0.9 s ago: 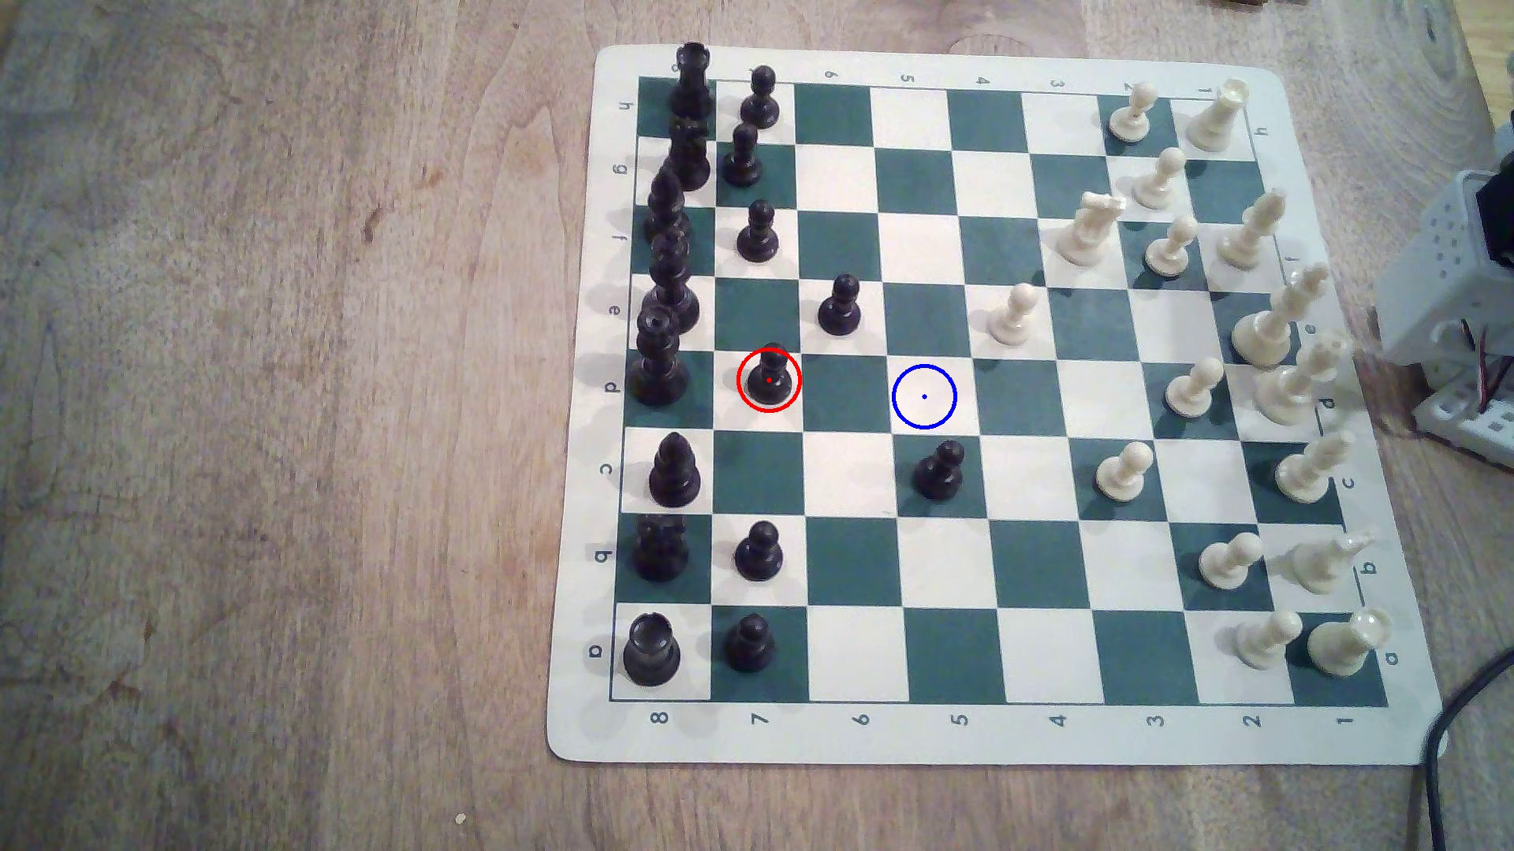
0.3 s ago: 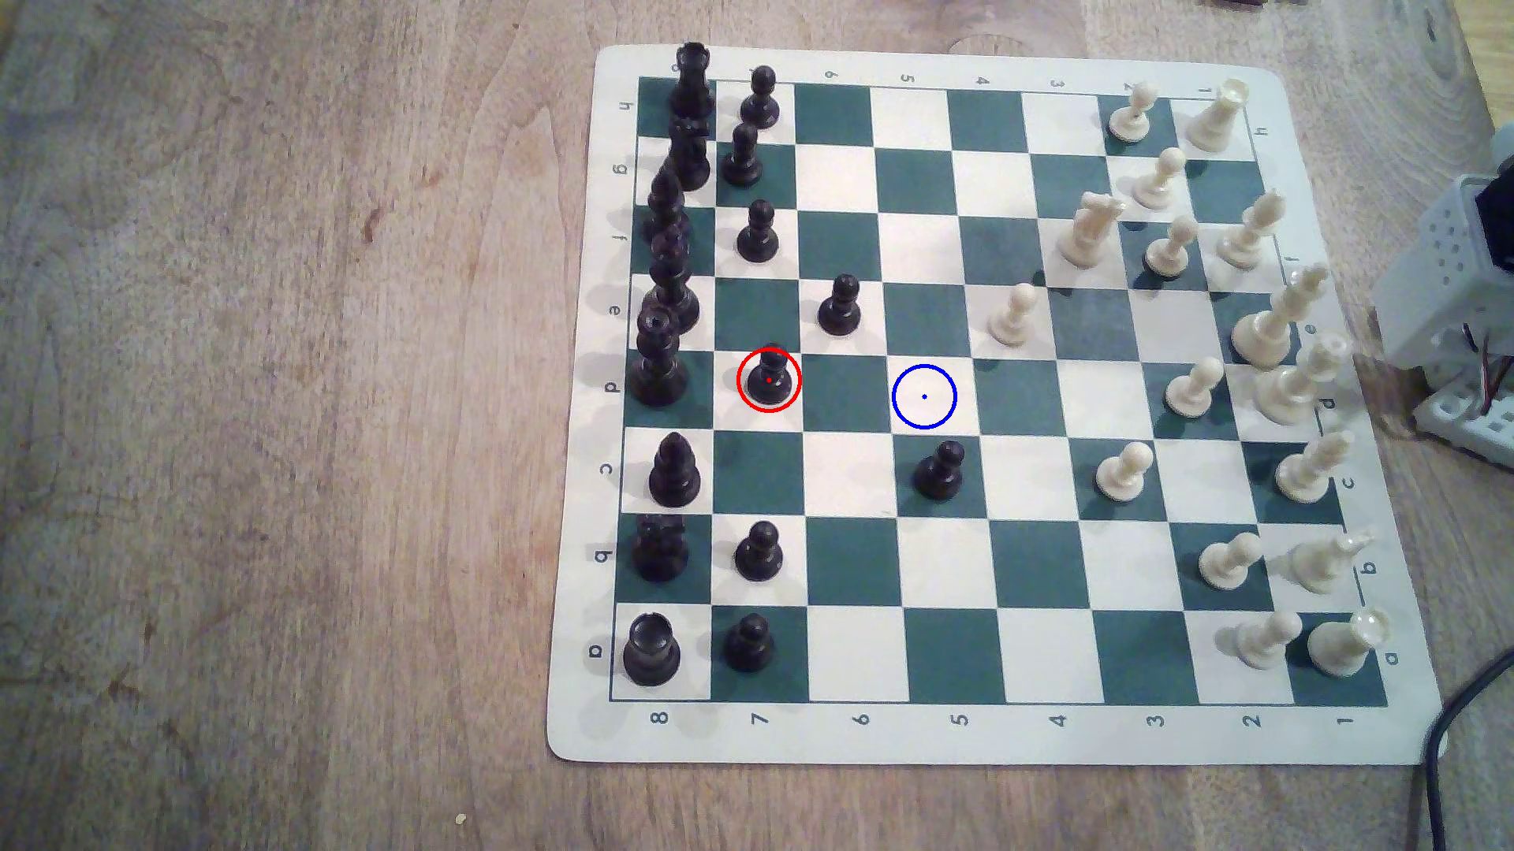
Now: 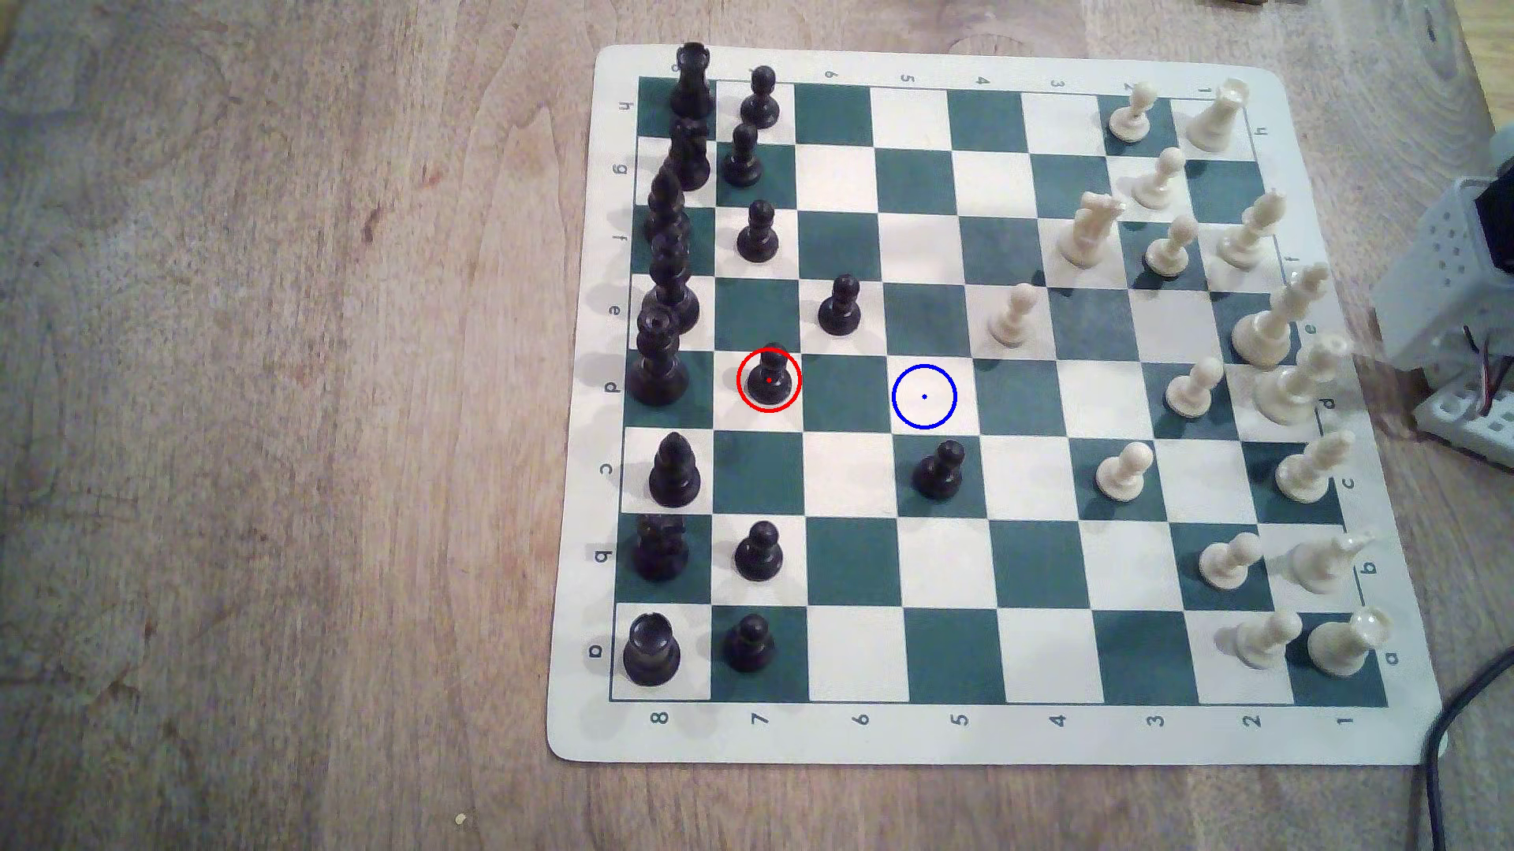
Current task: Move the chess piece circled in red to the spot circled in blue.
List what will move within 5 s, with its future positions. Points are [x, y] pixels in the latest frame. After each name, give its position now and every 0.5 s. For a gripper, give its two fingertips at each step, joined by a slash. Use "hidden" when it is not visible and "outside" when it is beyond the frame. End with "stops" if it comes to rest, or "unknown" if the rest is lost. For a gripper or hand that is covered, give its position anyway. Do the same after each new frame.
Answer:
gripper: outside outside [1068, 252]/[1064, 233] [963, 336]/[958, 305] [876, 378]/[874, 347] [798, 365]/[799, 327] [778, 373]/[780, 335] [766, 363]/[769, 326] [760, 370]/[763, 333] [764, 378]/[764, 366] [752, 368]/[753, 357]

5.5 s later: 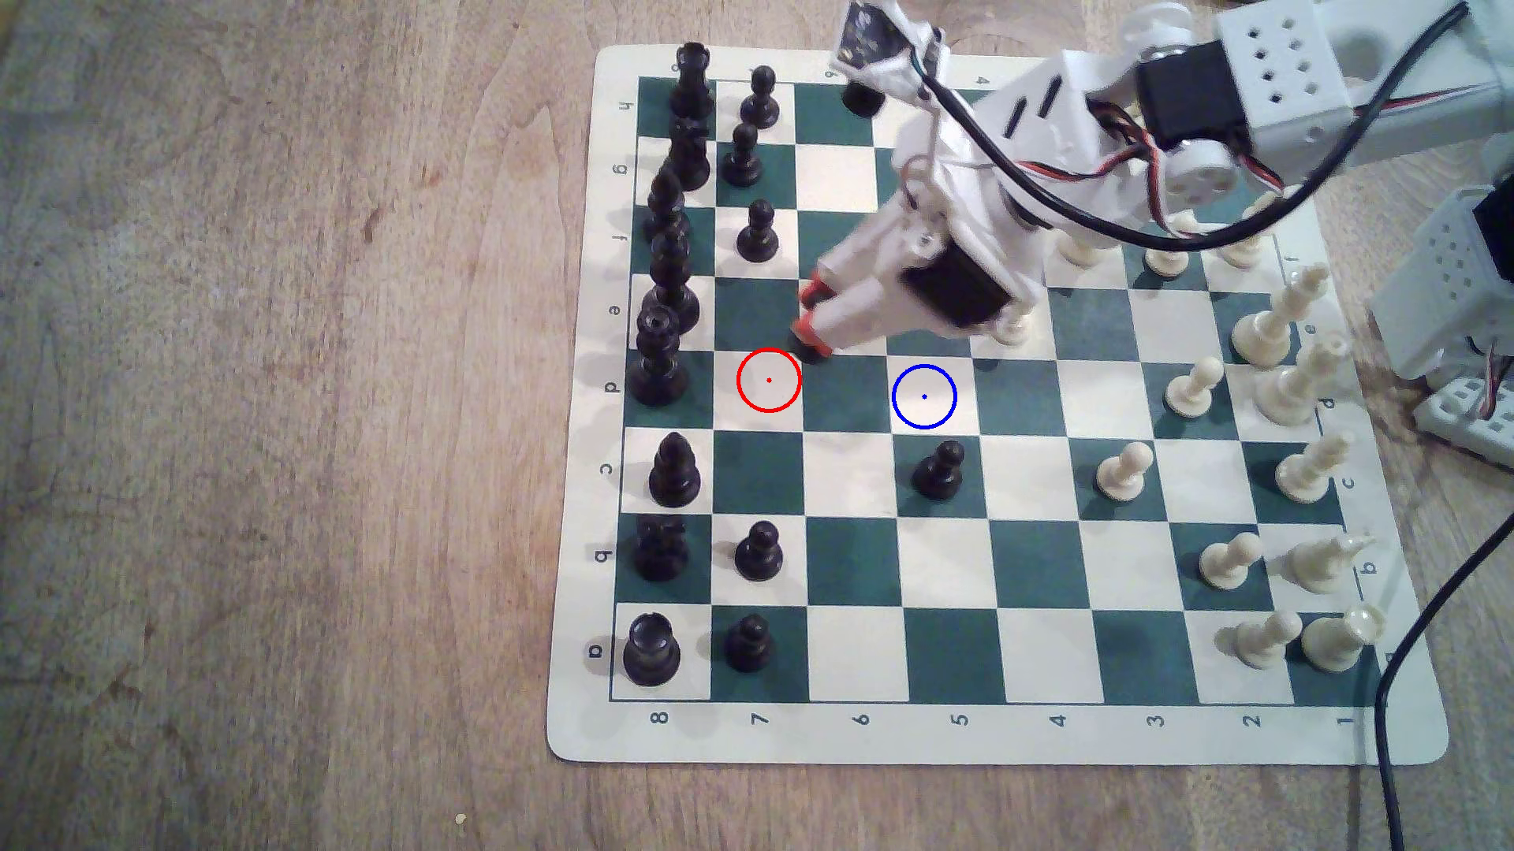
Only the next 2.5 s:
black pawn: [809, 331] [901, 366] [910, 375] [919, 385] stops
gripper: [807, 333]/[808, 322] [892, 372]/[892, 361] [901, 378]/[900, 367] [909, 395]/[908, 384] [918, 400]/[917, 389] [929, 404]/[928, 393]

